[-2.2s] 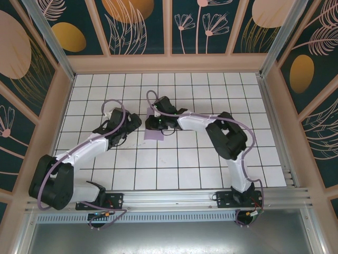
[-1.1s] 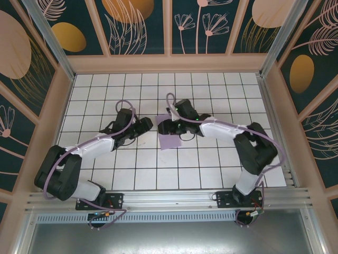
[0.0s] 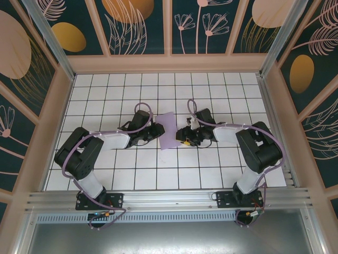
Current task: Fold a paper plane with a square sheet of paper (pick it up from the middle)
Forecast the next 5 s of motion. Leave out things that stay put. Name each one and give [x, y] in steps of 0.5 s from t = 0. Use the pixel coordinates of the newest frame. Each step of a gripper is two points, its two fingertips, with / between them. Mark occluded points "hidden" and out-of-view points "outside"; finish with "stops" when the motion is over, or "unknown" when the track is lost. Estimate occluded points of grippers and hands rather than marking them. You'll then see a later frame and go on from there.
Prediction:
robot's left gripper: [161, 132]/[164, 131] [161, 135]/[164, 134] [162, 136]/[164, 135] [162, 136]/[164, 134] [161, 123]/[163, 122] [159, 128]/[160, 128] [160, 128]/[160, 128] [160, 128]/[160, 128] [160, 128]/[160, 128] [160, 128]/[160, 128] [154, 124]/[158, 122]
robot's right gripper: [175, 139]/[181, 142] [175, 141]/[178, 143] [177, 142]/[178, 143] [170, 138]/[170, 138] [168, 137]/[169, 137] [166, 134]/[166, 134] [163, 132]/[164, 133] [164, 134]/[164, 134] [163, 134]/[164, 135] [163, 135]/[164, 135] [161, 133]/[164, 135]

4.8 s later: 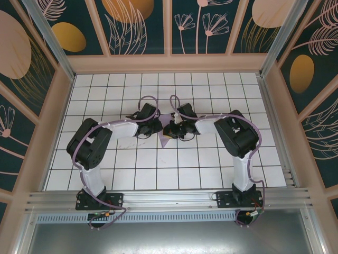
robot's left gripper: [157, 128]/[160, 127] [147, 127]/[151, 124] [157, 126]/[157, 126] [160, 132]/[160, 131] [159, 132]/[159, 132] [159, 132]/[159, 132] [159, 131]/[160, 131] [168, 136]/[169, 136] [166, 143]/[167, 142] [167, 140]/[167, 139] [164, 143]/[165, 143]

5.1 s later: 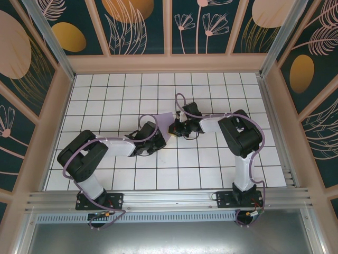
robot's right gripper: [168, 133]/[169, 133] [169, 128]/[170, 128] [165, 138]/[165, 138] [168, 134]/[168, 134] [178, 123]/[179, 123] [167, 134]/[167, 134] [166, 134]/[166, 134] [166, 134]/[166, 134] [167, 135]/[167, 135] [170, 131]/[171, 131] [177, 128]/[182, 131]

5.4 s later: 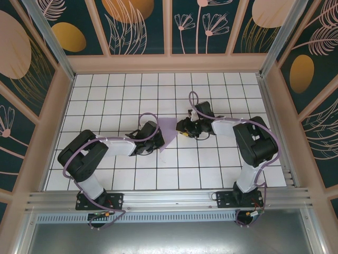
lilac folded paper sheet: [167, 132] [167, 132] [167, 131] [169, 130] [175, 125] [180, 122] [179, 124] [178, 125] [179, 125] stops
robot's left gripper: [162, 142]/[162, 141] [162, 140]/[162, 140] [162, 140]/[162, 140] [159, 141]/[161, 140] [149, 130]/[160, 126] [153, 124]/[167, 122] [157, 123]/[169, 126] [166, 127]/[177, 133] [169, 129]/[177, 134] [172, 130]/[175, 132] [174, 133]/[175, 134]
robot's right gripper: [176, 129]/[180, 132] [174, 132]/[179, 135] [171, 131]/[175, 134] [169, 134]/[171, 135] [176, 126]/[176, 126] [180, 127]/[180, 127] [180, 126]/[180, 127] [180, 128]/[180, 128] [179, 128]/[179, 128] [178, 125]/[182, 130] [184, 119]/[190, 124]

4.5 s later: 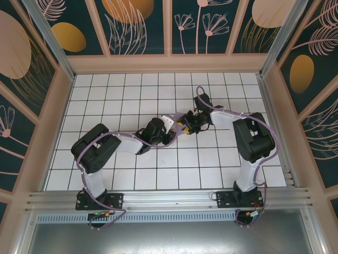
robot's left gripper: [172, 130]/[175, 132] [174, 133]/[175, 134] [174, 137]/[175, 137] [173, 138]/[173, 138] [173, 136]/[173, 136] [174, 138]/[175, 138] [169, 135]/[174, 134] [170, 134]/[174, 133] [173, 137]/[175, 136] stops
robot's right gripper: [178, 125]/[183, 130] [184, 119]/[190, 124] [182, 125]/[187, 128] [178, 126]/[183, 129] [176, 128]/[182, 130] stops

